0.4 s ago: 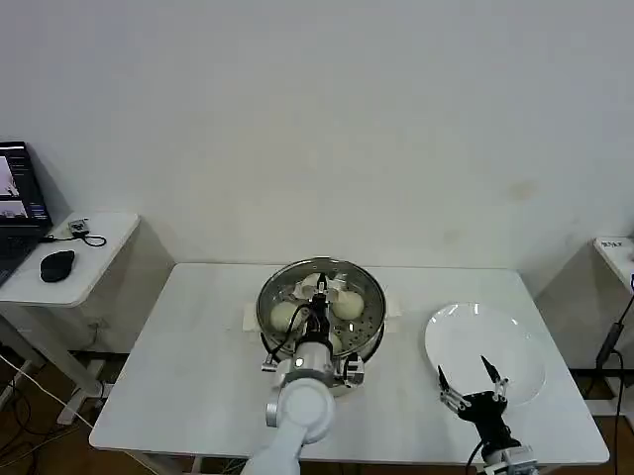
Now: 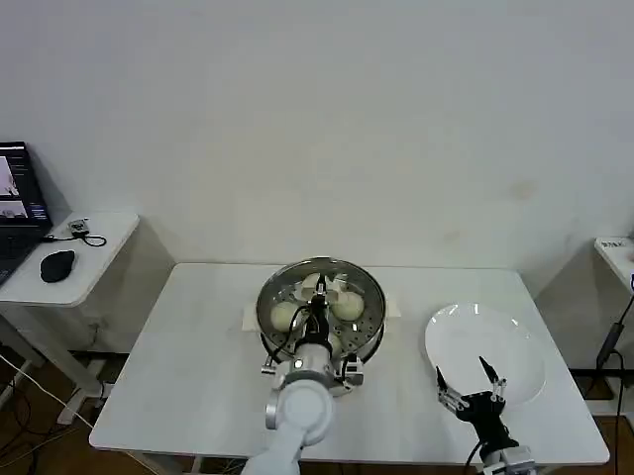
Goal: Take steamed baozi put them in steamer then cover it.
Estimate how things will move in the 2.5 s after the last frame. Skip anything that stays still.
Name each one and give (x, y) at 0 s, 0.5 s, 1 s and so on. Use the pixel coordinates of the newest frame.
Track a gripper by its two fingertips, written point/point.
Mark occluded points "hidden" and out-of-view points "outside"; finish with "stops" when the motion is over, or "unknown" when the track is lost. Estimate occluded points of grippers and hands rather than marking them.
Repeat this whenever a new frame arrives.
robot's left gripper: (328, 267)/(329, 292) (327, 267)/(329, 293) (320, 273)/(323, 299) (286, 279)/(300, 306) (197, 313)/(238, 327) (152, 361)/(196, 361)
robot's right gripper: (440, 362)/(477, 354) (438, 363)/(475, 355) (437, 364)/(473, 355) (439, 365)/(476, 356) (443, 371)/(480, 362) (445, 391)/(482, 382)

